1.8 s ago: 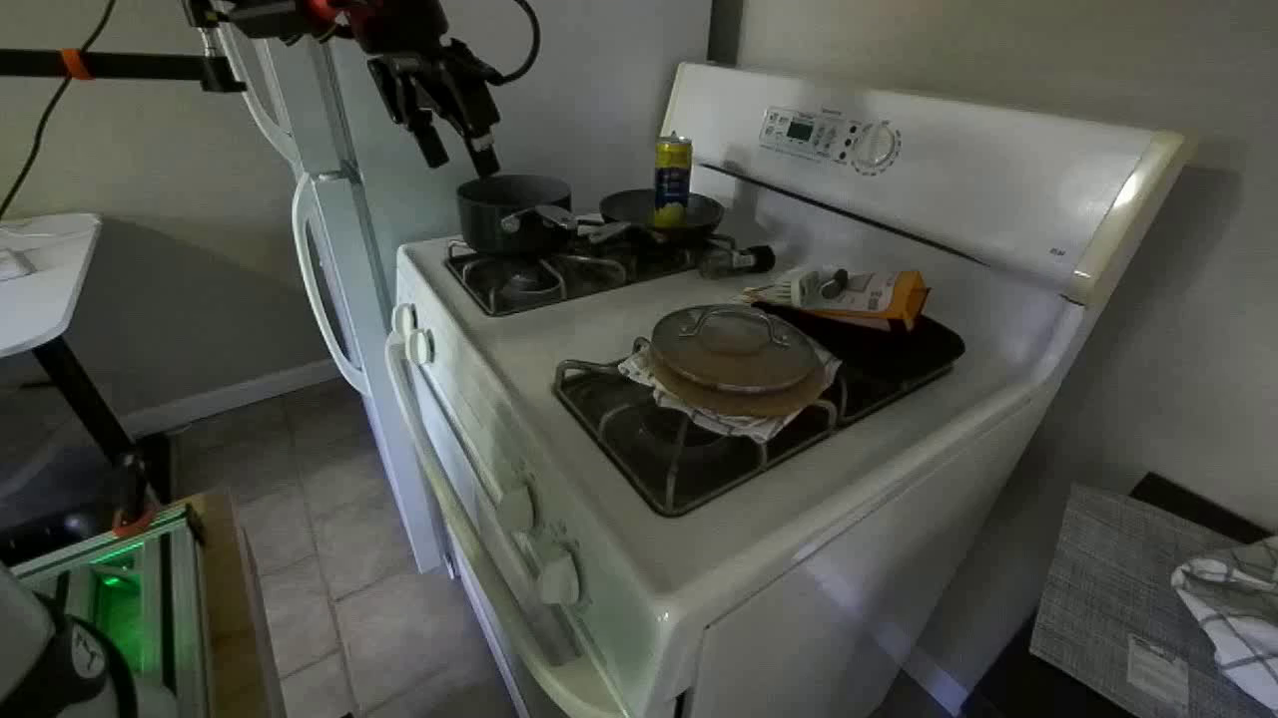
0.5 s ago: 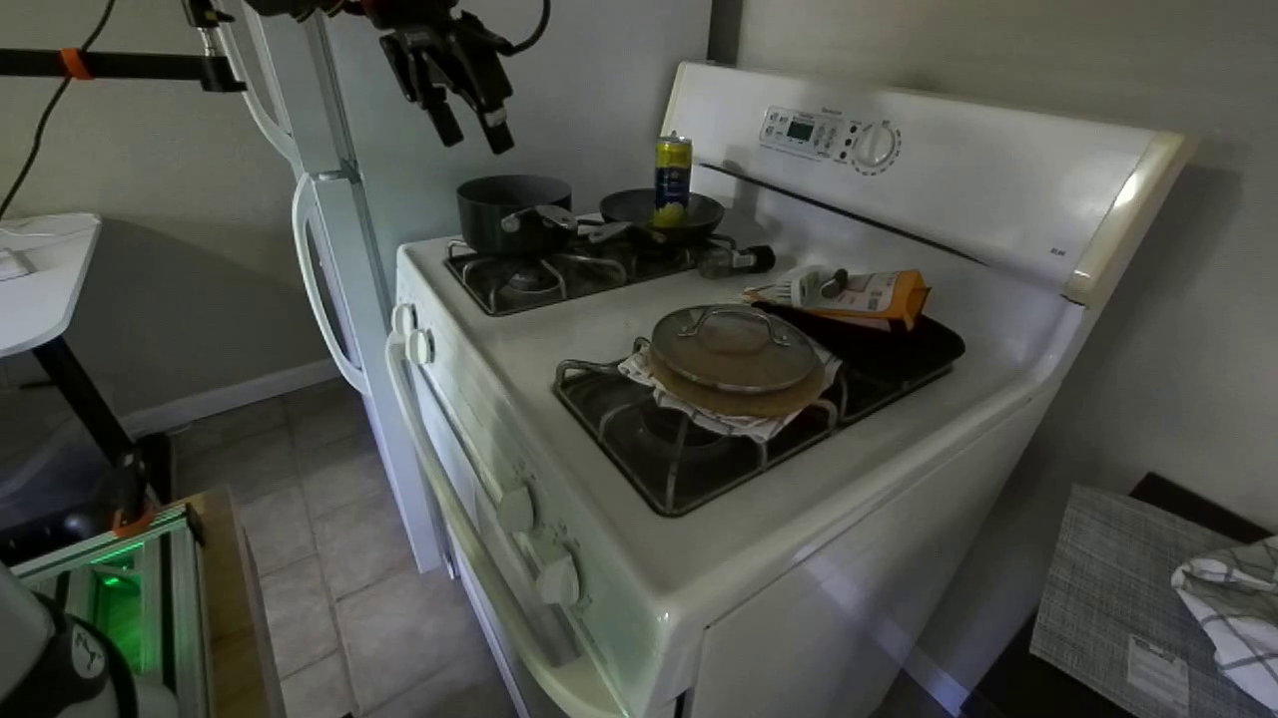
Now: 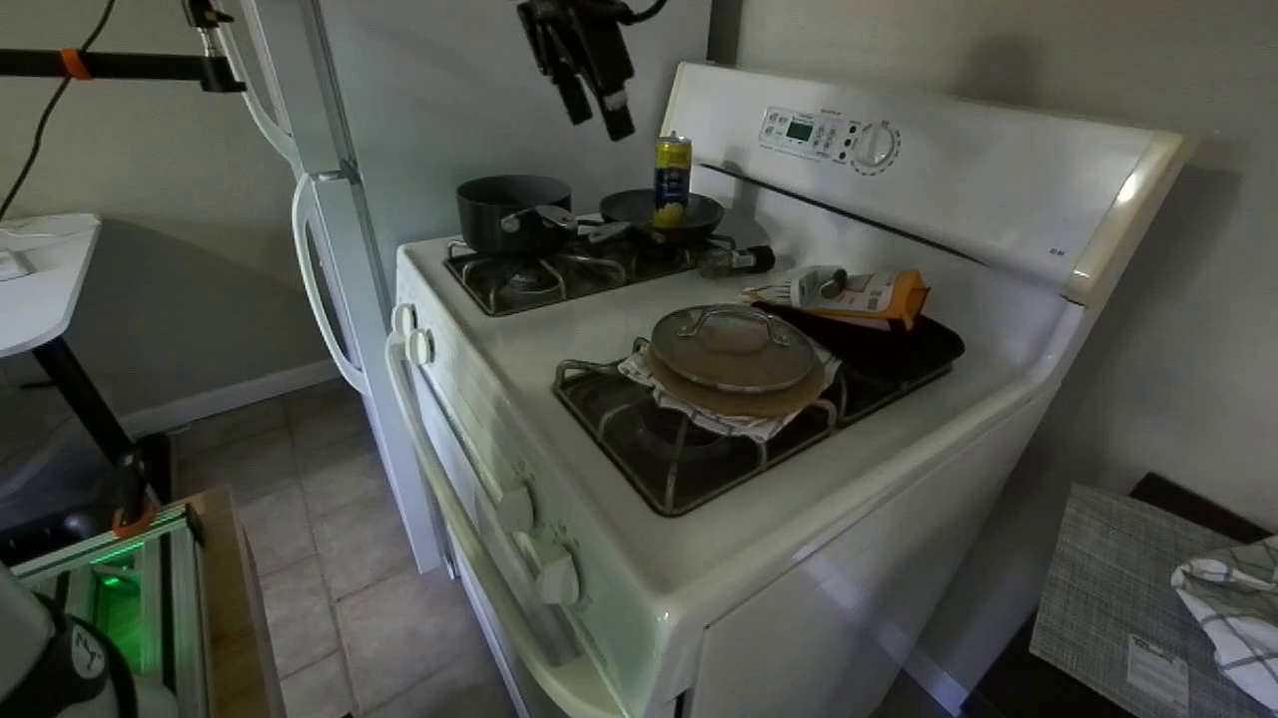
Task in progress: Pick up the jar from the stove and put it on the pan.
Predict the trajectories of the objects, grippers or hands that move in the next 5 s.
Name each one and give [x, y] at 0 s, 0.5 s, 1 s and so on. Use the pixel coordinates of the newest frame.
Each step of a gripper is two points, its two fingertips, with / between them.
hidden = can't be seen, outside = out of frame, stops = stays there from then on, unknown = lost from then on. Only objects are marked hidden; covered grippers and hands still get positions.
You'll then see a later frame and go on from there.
gripper: [626, 136]/[587, 123] [697, 145]/[666, 125] [715, 150]/[692, 123] [807, 203]/[782, 172] [767, 203]/[744, 176] [773, 216]/[751, 188] [773, 250]/[754, 223] [770, 258]/[753, 233] [772, 272]/[754, 247] [771, 279]/[757, 259] [771, 274]/[761, 261]

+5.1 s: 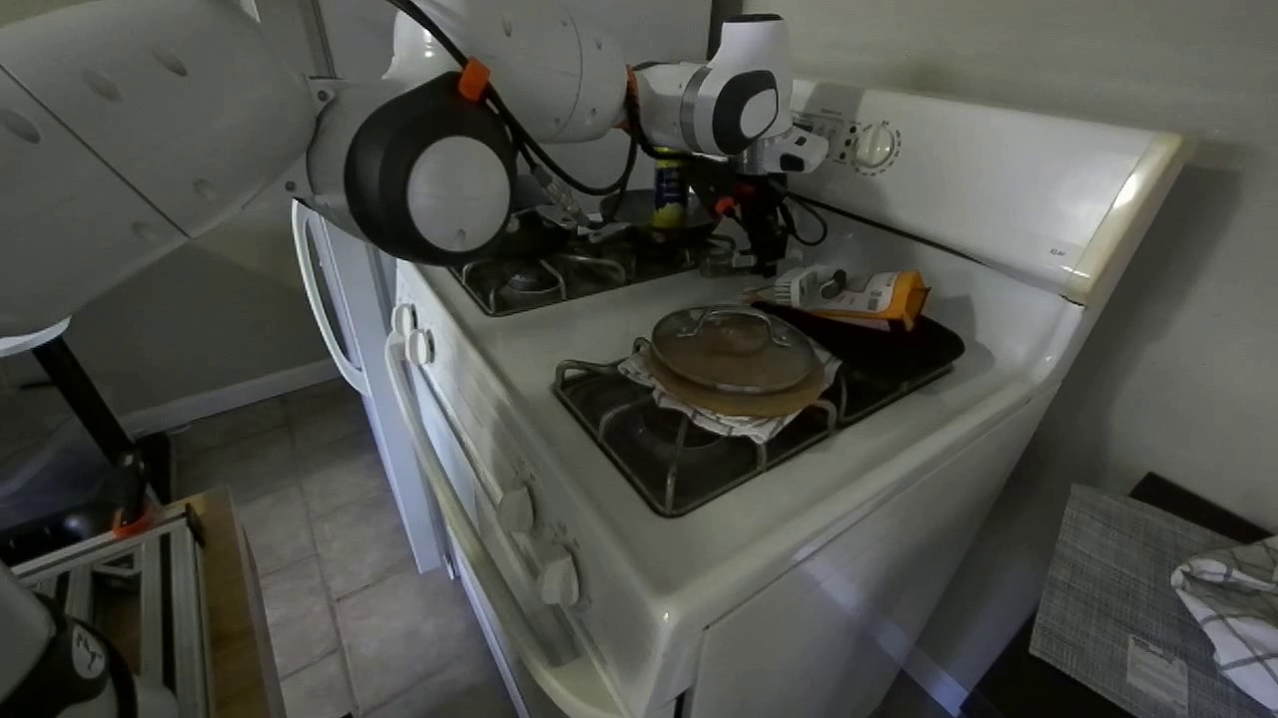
small glass spice jar with black cap: [739, 261] [737, 224] [734, 186] [731, 139] [724, 100] [689, 94] [659, 92] [643, 100] [635, 118] [636, 149] [633, 169]
gripper: [770, 273]/[760, 260] [762, 261]/[752, 252] [773, 221]/[763, 216] [772, 142]/[761, 139] [776, 96]/[762, 93] [740, 81]/[721, 81] [692, 88]/[670, 89] [681, 94]/[659, 94] [665, 114]/[642, 115] [661, 145]/[639, 147] [656, 167]/[633, 169]

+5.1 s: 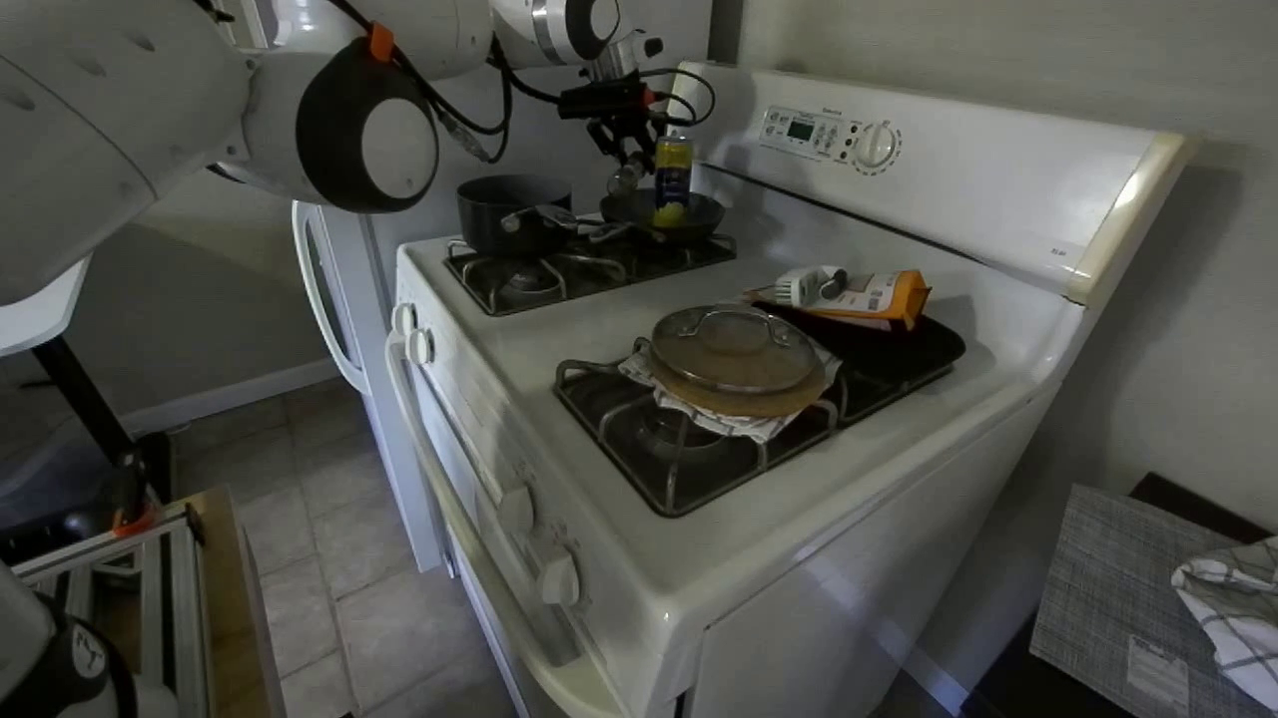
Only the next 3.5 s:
small glass spice jar with black cap: [631, 174] [633, 183] [635, 192] [639, 203] stops
gripper: [654, 171]/[631, 172] [656, 182]/[634, 184] [659, 188]/[637, 190] [659, 203]/[637, 205] [668, 205]/[633, 206] [673, 165]/[627, 169] [683, 100]/[640, 109] [660, 19]/[629, 35]

